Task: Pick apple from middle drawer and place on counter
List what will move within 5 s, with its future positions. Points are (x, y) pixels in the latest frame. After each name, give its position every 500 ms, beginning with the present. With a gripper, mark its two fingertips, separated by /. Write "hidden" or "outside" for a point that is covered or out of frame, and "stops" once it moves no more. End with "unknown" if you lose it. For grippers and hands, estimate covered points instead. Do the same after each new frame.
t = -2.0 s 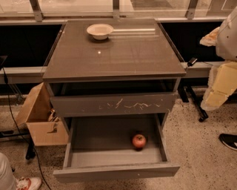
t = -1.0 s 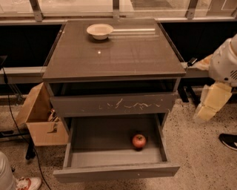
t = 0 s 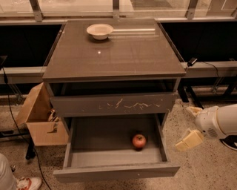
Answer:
robot gripper with yellow fingers: (176, 148)/(187, 109) (173, 149)/(186, 111) (163, 151)/(180, 117) (156, 153)/(172, 123) (149, 153)/(163, 126) (144, 154)/(155, 127) (141, 154)/(152, 127) (136, 154)/(147, 130) (133, 154)/(143, 133) (135, 150)/(142, 136) (139, 149)/(146, 135)

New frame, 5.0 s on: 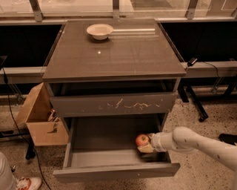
red apple: (143, 141) (150, 140) (151, 139) (152, 138) (153, 137) (152, 133) (147, 122) (141, 101) (138, 86) (135, 78) (126, 55)
robot gripper with yellow fingers: (139, 149)/(146, 135) (146, 149)/(153, 133) (147, 148)/(153, 132) (151, 149)/(152, 130) (154, 149)/(151, 127) (155, 146)/(149, 122) (148, 135)/(144, 111) (142, 114)/(138, 90) (137, 99)/(136, 76) (133, 91)/(133, 69) (124, 67)/(127, 47)

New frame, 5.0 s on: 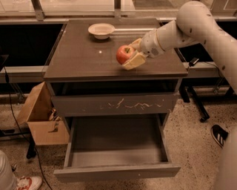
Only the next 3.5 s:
red apple: (126, 55) (117, 53) (107, 50) (96, 52) (84, 54) (76, 55) stops
robot gripper with yellow fingers: (124, 67)/(127, 47) (115, 65)/(118, 45) (106, 62)/(110, 43) (94, 63)/(99, 45) (83, 64)/(87, 47) (75, 65)/(79, 48) (74, 64)/(78, 47) (74, 67)/(78, 47)

